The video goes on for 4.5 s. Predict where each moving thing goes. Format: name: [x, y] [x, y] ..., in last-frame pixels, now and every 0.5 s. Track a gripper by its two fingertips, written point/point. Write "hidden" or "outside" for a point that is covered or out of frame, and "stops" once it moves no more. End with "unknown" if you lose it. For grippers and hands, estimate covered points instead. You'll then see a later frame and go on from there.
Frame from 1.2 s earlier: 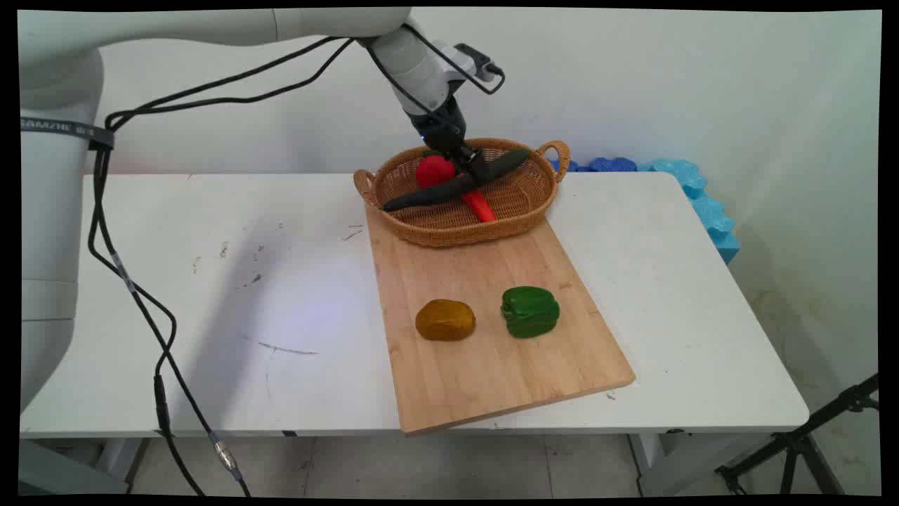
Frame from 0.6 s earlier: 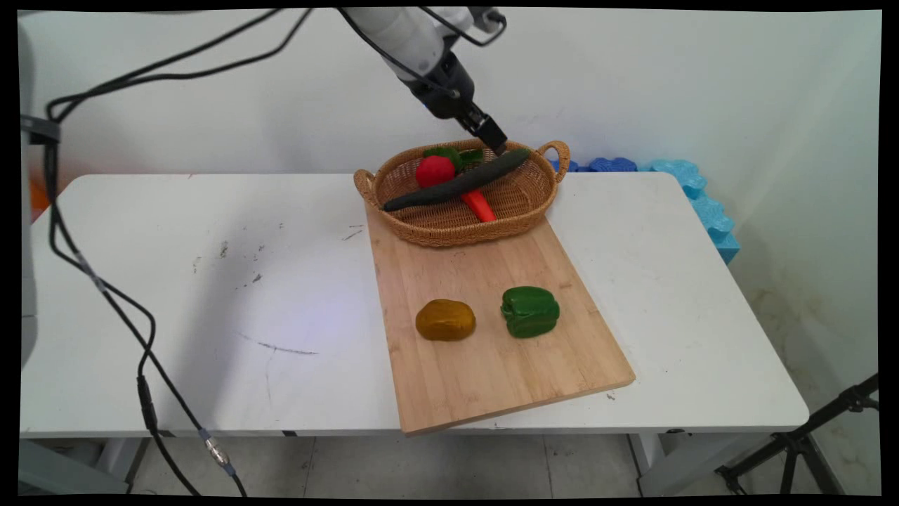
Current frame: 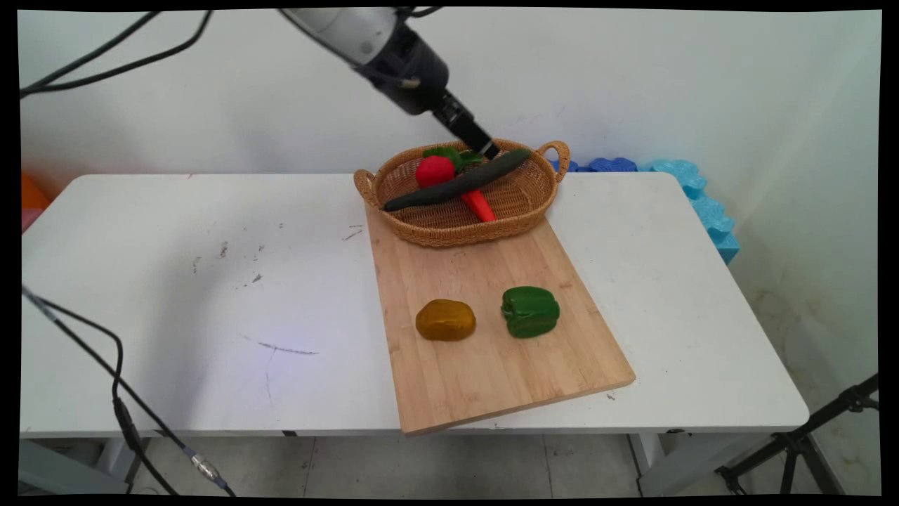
brown potato: [445, 320] [445, 320] [445, 320] [446, 321] [447, 321] [448, 322] [455, 289] [467, 244] [484, 199] [495, 182]
robot gripper: [499, 157]/[492, 149] [463, 222]/[455, 197] [427, 286]/[418, 245] [420, 317]/[411, 272] [432, 327]/[425, 286] [444, 336]/[438, 299] [454, 305]/[447, 271] [466, 261]/[458, 230] [487, 211]/[477, 186] [500, 191]/[489, 170]

